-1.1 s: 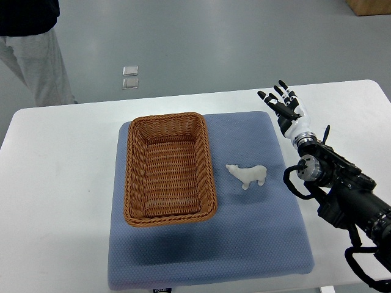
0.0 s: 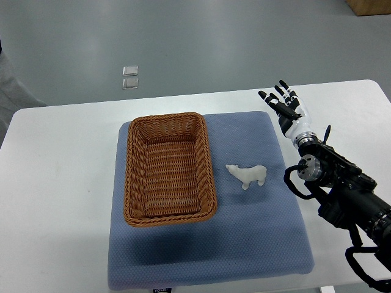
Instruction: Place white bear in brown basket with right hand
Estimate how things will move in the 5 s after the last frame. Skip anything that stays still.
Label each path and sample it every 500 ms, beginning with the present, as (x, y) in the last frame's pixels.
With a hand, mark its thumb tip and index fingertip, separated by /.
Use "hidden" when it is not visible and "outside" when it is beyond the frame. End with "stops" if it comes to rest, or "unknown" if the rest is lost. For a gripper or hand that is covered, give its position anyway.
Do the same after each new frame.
right robot hand: (260, 93)/(281, 81) (261, 92)/(282, 81) (263, 88)/(284, 76) (256, 83)/(277, 65) (235, 83)/(244, 46) (227, 108)/(216, 62) (246, 153)/(219, 117) (262, 190)/(222, 163) (259, 190)/(225, 165) (255, 189)/(228, 166) (251, 180)/(238, 164)

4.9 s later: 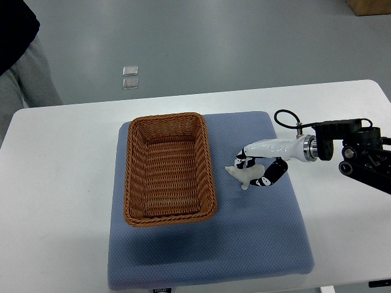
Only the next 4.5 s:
white toy bear: (246, 175) (246, 157) (201, 133) (148, 146) (159, 161) (166, 162) (165, 165) stops
right robot hand: (251, 183)/(238, 167) (250, 165)/(238, 150) (207, 141)/(191, 125) (157, 154)/(137, 140) (166, 168)/(150, 154) (172, 169)/(157, 156) (176, 170)/(148, 149) (180, 126)/(159, 91) (202, 95)/(199, 59) (234, 90)/(247, 66)

